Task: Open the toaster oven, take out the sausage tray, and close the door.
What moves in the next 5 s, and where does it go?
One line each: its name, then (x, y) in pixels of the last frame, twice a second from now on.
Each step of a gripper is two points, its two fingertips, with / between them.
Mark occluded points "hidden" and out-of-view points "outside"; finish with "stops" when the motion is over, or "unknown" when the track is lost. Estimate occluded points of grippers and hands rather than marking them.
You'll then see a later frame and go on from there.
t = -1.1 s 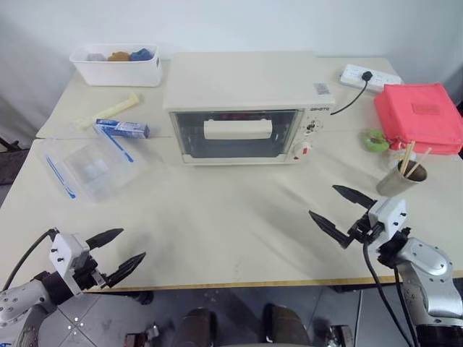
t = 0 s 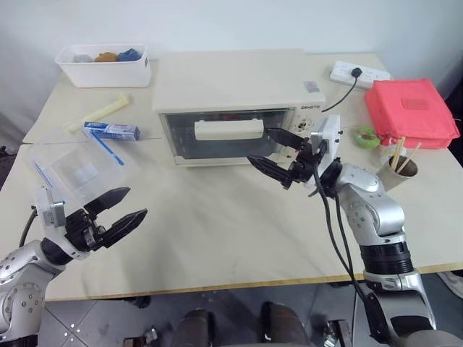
glass oven door with white handle: (226, 136) (224, 144) (221, 155) (228, 178) (228, 189) (225, 190) (220, 192) (218, 191) stops
metal baking tray: hidden hidden (217, 113) (225, 112) (226, 111) (222, 111) (216, 111) (213, 115) (212, 125) (212, 136) (215, 151)
red sausage: (215, 111) (212, 111) (207, 111) (215, 110) (216, 109) (211, 108) (204, 108) (202, 113) (200, 123) (198, 133) (202, 149)
red sausage: (231, 114) (228, 113) (224, 113) (232, 112) (233, 111) (228, 111) (222, 111) (222, 115) (224, 127) (226, 139) (234, 153)
left gripper: (130, 188)/(148, 210) (143, 166)/(154, 180) (158, 140)/(161, 142) (178, 171)/(180, 174) (179, 184)/(185, 191) (163, 181)/(177, 195) (150, 171)/(172, 191) (156, 154)/(177, 174) (159, 140)/(179, 160) (162, 126)/(181, 145) (150, 132)/(168, 145)
right gripper: (264, 129)/(247, 156) (258, 144)/(243, 177) (253, 163)/(244, 205) (297, 186)/(283, 221) (284, 165)/(267, 198) (249, 127)/(231, 154) (249, 117)/(236, 130) (233, 122)/(233, 129) (231, 138)/(232, 145) (230, 153)/(232, 161) (235, 169)/(239, 177)

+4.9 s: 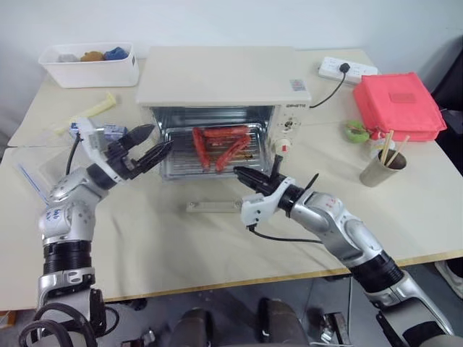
glass oven door with white handle: (216, 189) (220, 188) (219, 188) (218, 188) (220, 188) (224, 187) (223, 169) (223, 137) (235, 132) (230, 132) (236, 132)
metal baking tray: (214, 150) (221, 153) (212, 158) (210, 175) (180, 198) (123, 207) (81, 208) (65, 207) (112, 210) (202, 210) (230, 212)
red sausage: (201, 148) (205, 152) (196, 159) (194, 180) (165, 207) (116, 221) (77, 228) (60, 232) (102, 228) (182, 221) (219, 216)
red sausage: (233, 153) (239, 156) (231, 160) (231, 176) (198, 193) (143, 195) (97, 194) (74, 197) (120, 200) (216, 208) (252, 215)
red sausage: (226, 132) (231, 133) (220, 134) (218, 150) (183, 170) (118, 180) (64, 188) (44, 197) (92, 197) (192, 193) (228, 195)
left gripper: (155, 125)/(174, 141) (132, 158)/(145, 159) (162, 166)/(171, 170) (174, 178)/(173, 183) (147, 206)/(146, 212) (99, 229)/(103, 236) (63, 238)/(69, 244) (49, 241)/(56, 246) (90, 232)/(95, 239) (169, 218)/(169, 223) (202, 211)/(199, 216)
right gripper: (234, 168)/(237, 176) (241, 171)/(245, 179) (234, 175)/(239, 183) (233, 191)/(239, 198) (257, 188)/(256, 210) (289, 194)/(289, 201) (291, 180)/(292, 183) (289, 146)/(290, 149) (297, 166)/(294, 178) (336, 203)/(322, 234) (349, 209)/(330, 241)

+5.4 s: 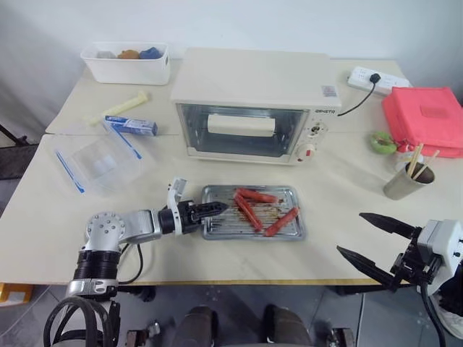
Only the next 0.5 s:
glass oven door with white handle: (241, 132) (230, 132)
left gripper: (228, 206)/(224, 210) (164, 205)/(175, 216)
right gripper: (359, 214)/(336, 247) (354, 219)/(341, 256)

